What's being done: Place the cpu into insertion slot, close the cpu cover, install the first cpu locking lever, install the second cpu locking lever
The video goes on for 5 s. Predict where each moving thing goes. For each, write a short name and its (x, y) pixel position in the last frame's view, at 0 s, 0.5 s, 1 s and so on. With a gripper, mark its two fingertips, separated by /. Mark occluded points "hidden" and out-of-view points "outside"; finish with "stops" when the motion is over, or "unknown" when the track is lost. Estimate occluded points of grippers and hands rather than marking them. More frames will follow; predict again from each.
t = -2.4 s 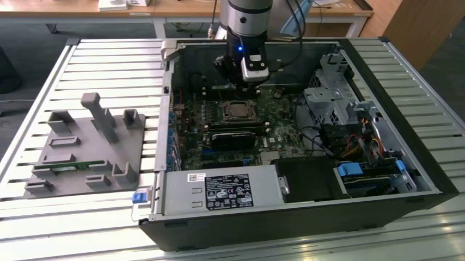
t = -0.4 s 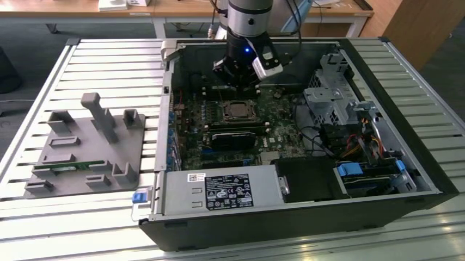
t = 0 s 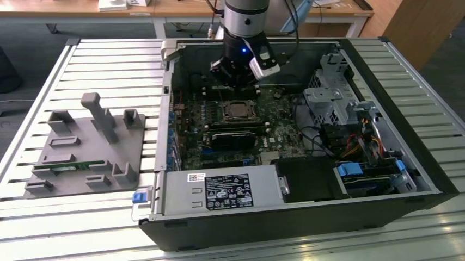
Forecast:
gripper: (235, 101)/(235, 101) (227, 102)/(227, 102) (222, 102)/(221, 102) (220, 101)/(220, 101) (217, 100)/(217, 100) (215, 100)/(215, 100) (214, 99)/(214, 99) (213, 97)/(213, 97) (213, 95)/(212, 95) stops

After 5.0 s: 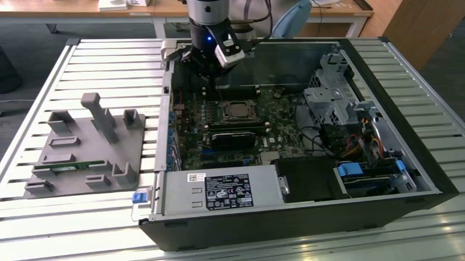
metal cpu locking lever: (219, 94) (221, 93) (227, 94) (230, 95) stops
gripper: (212, 92)/(212, 92) (217, 92)/(217, 92) (226, 91)/(225, 91) (231, 91)/(230, 91) (230, 91)/(230, 91) (231, 92)/(230, 92) (231, 91)/(231, 91) (233, 91)/(233, 91) (234, 92)/(234, 92) (236, 93)/(236, 93) (238, 95)/(238, 95)

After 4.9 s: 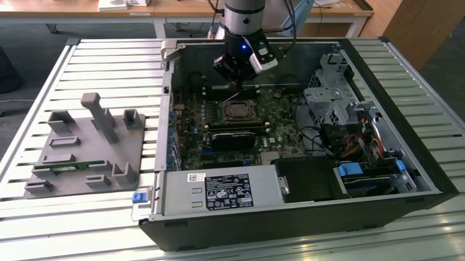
gripper: (238, 95)/(238, 95) (239, 96)/(239, 96) (240, 98)/(240, 98) (241, 100)/(241, 100) (242, 102)/(241, 102) stops

